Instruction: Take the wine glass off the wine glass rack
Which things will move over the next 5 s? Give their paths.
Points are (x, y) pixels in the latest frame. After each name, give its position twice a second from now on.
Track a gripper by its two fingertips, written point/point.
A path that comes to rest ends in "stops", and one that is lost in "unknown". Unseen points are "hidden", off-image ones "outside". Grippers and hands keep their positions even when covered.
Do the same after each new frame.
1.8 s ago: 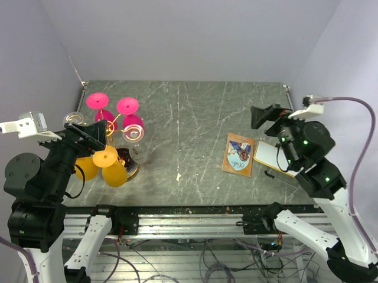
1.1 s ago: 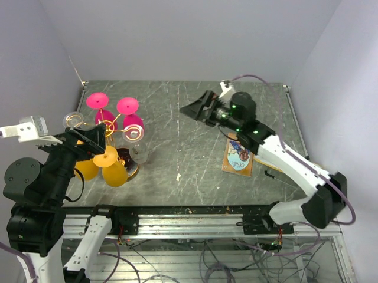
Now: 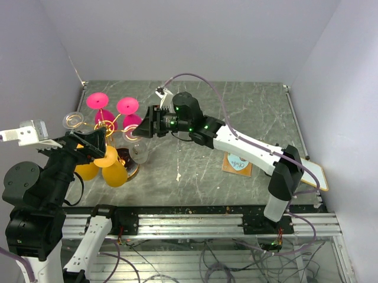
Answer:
clear wine glass: (136, 145) (138, 143) (142, 139) (143, 136) (142, 133) (136, 131) (129, 128) (121, 130) (135, 139) (160, 134) (188, 102)
robot's left gripper: (81, 131)/(104, 127) (81, 131)/(104, 127) (81, 131)/(104, 126) (81, 130)/(104, 126) (80, 130)/(104, 125) (81, 130)/(104, 126) (81, 130)/(104, 126) (79, 130)/(103, 126) (79, 130)/(103, 126) (93, 123)/(114, 123) (137, 110)/(147, 110)
robot's right gripper: (133, 133)/(140, 132) (135, 131)/(139, 130) (135, 129)/(137, 128) (136, 126)/(139, 125) (137, 124)/(139, 124) (134, 125)/(136, 125) (131, 123)/(132, 123) (122, 126)/(123, 127) (127, 131)/(128, 132) (162, 134)/(163, 134) (203, 87)/(203, 87)

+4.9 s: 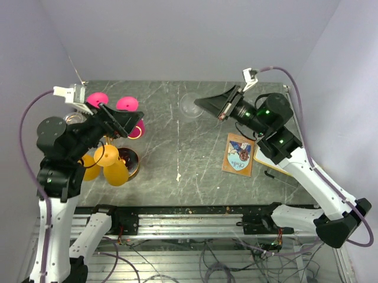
clear wine glass: (191, 106) (179, 91) (179, 93) (178, 94) (174, 98) (166, 98) (170, 109) (196, 141) (201, 162) (201, 166) (201, 167)
robot's left gripper: (128, 112)/(142, 113) (143, 104)/(147, 104) (147, 102)/(143, 106) (150, 101)/(142, 105) (155, 104)/(153, 106) (156, 105)/(156, 106) (159, 104)/(159, 103) (207, 141)/(208, 141) (207, 164)/(208, 164) (207, 170)/(208, 170) (190, 148)/(207, 153)
robot's right gripper: (195, 101)/(195, 101) (207, 78)/(205, 78) (212, 78)/(211, 78) (215, 78)/(213, 78) (209, 79)/(208, 80) (217, 88)/(208, 94) (236, 92)/(249, 107) (260, 105)/(280, 116) (269, 104)/(290, 116) (263, 105)/(284, 116) (251, 107)/(273, 114)

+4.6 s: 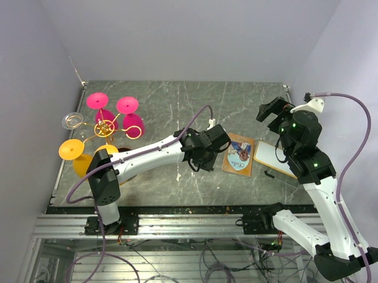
robot's left gripper: (207, 169)/(209, 170) (185, 142)/(203, 148) (120, 132)/(139, 133) (103, 129)/(121, 128) (100, 125)/(118, 126) (108, 125)/(128, 125) (130, 122)/(155, 123) (126, 95)/(150, 92) (111, 98)/(129, 92) (116, 108)/(128, 104) (120, 112)/(129, 109)
robot's right gripper: (262, 105)/(284, 116) (248, 108)/(269, 113) (188, 119)/(203, 116) (121, 148)/(135, 145) (108, 152)/(126, 148) (118, 151)/(139, 146) (144, 134)/(160, 131) (164, 128)/(180, 125) (168, 131)/(184, 127) stops

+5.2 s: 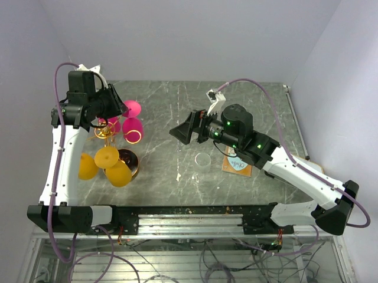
pink wine glass: (132, 121) (125, 118) (126, 123) (120, 125) (120, 131) (137, 123) (154, 104) (163, 105) (182, 103) (200, 113) (216, 133)
robot's left gripper: (122, 111)/(128, 109) (122, 109)/(123, 109) (124, 112)/(124, 111) (116, 111)/(116, 111) (117, 116)/(117, 116) (130, 110)/(130, 110) (136, 95)/(136, 95) (137, 98)/(137, 98) (144, 106)/(139, 98) (131, 117)/(140, 110) (109, 129)/(124, 120)
robot's right gripper: (171, 131)/(187, 126) (171, 131)/(187, 126) (170, 131)/(186, 127) (170, 131)/(186, 127) (170, 131)/(186, 126) (168, 131)/(184, 127) (179, 126)/(184, 128) (179, 114)/(174, 109) (193, 114)/(193, 114) (203, 103)/(203, 103) (212, 134)/(213, 134)

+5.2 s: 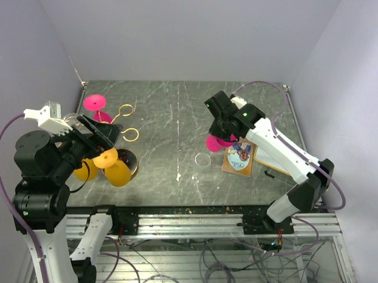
pink wine glass: (221, 139) (215, 143) (211, 144) stops
yellow wine glass: (113, 167) (113, 167) (113, 167) (113, 167) (113, 167) (113, 167) (113, 167) (111, 167) (107, 170) (102, 170) (105, 162)
robot's left gripper: (104, 133)/(121, 125) (91, 147)/(111, 137) (80, 171)/(97, 156) (80, 178)/(90, 162) (90, 175)/(97, 160) (97, 170)/(102, 158) (99, 166)/(102, 157) (100, 160)/(101, 157) (99, 158)/(100, 156) (99, 155)/(99, 155) (99, 147)/(99, 147)
robot's right gripper: (214, 134)/(215, 134) (206, 136)/(207, 137) (203, 139)/(203, 139) (197, 139)/(209, 143) (199, 122)/(221, 130) (205, 113)/(227, 122) (206, 113)/(228, 122) (209, 111)/(231, 121) (212, 111)/(233, 122) (212, 111)/(234, 122) (214, 109)/(236, 120)

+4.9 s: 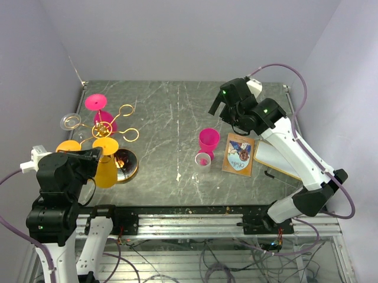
yellow wine glass: (105, 163) (105, 161) (103, 164) (102, 165) (101, 165) (98, 169) (95, 179) (110, 183) (128, 156) (139, 118) (143, 115)
robot's left gripper: (99, 148)/(99, 148) (95, 145)/(95, 145) (89, 148)/(89, 148) (88, 150)/(88, 150) (86, 148)/(86, 148) (81, 155)/(81, 155) (76, 168)/(76, 168) (89, 177)/(89, 177) (111, 152)/(111, 152) (116, 117)/(116, 117) (110, 126)/(110, 126)
robot's right gripper: (214, 110)/(235, 121) (216, 109)/(237, 120) (217, 108)/(238, 120) (218, 108)/(239, 120) (221, 106)/(243, 119) (221, 107)/(243, 119) (220, 111)/(242, 121) (215, 112)/(235, 115) (199, 118)/(213, 117) (191, 116)/(197, 114) (183, 110)/(173, 103)

